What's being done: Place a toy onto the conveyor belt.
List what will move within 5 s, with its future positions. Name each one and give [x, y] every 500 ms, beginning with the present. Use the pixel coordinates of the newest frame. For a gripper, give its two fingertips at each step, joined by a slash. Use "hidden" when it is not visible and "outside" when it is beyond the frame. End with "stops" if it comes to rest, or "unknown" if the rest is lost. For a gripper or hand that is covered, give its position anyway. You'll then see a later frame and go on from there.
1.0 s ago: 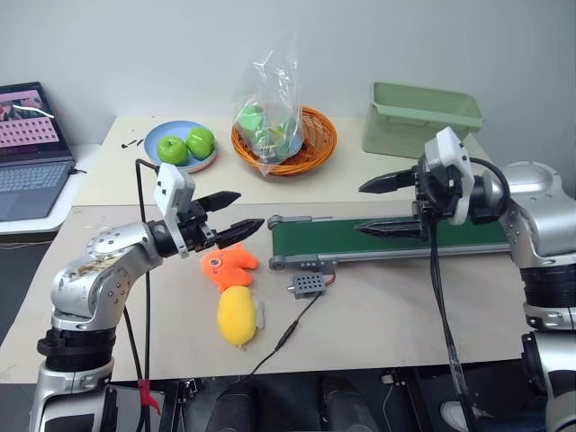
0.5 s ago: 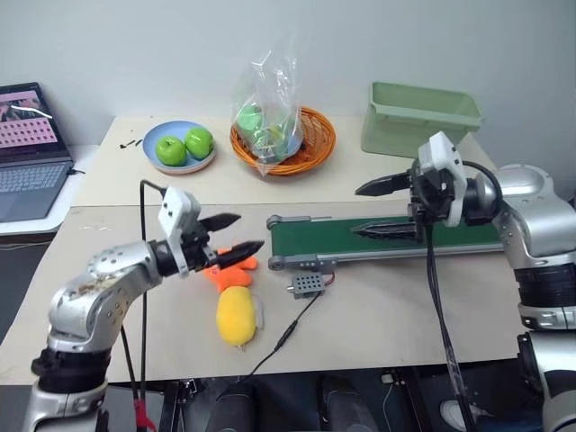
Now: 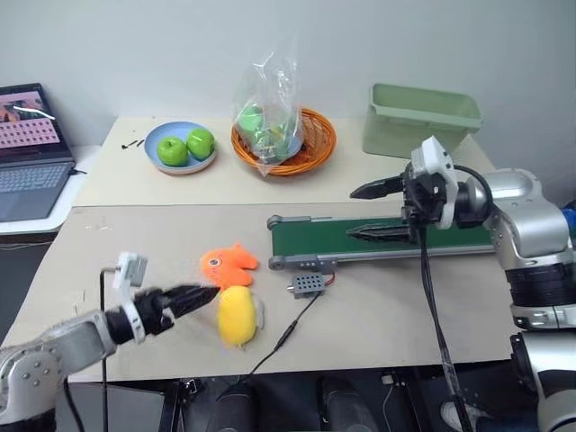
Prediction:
yellow plush toy: [239, 316] [239, 316] [243, 314] [247, 315] [242, 280] [224, 213] [258, 198] [291, 208] [305, 227] [318, 228] [354, 228]
left gripper: [201, 287]/[220, 288] [201, 317]/[216, 300] [222, 319]/[241, 300] [234, 319]/[248, 308] [234, 284]/[243, 278] [220, 217]/[225, 217] [253, 194]/[253, 201] [293, 204]/[288, 210] [306, 219]/[300, 235] [289, 216]/[289, 244] [251, 217]/[272, 242]
right gripper: [349, 195]/[346, 232] [352, 200]/[348, 236] [357, 201]/[351, 237] [359, 200]/[353, 237] [360, 200]/[353, 237] [358, 200]/[351, 236] [355, 200]/[348, 236] [360, 200]/[352, 236] [365, 199]/[355, 235] [367, 196]/[357, 232] [365, 193]/[357, 229]

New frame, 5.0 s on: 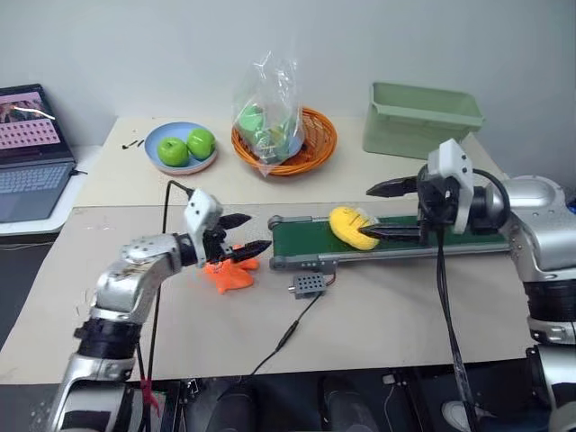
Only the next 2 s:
yellow plush toy: [354, 228] [403, 225] [453, 224] hidden hidden
left gripper: [251, 217]/[272, 242] [242, 206]/[264, 229] [240, 194]/[265, 215] [240, 196]/[264, 217] [240, 198]/[263, 220]

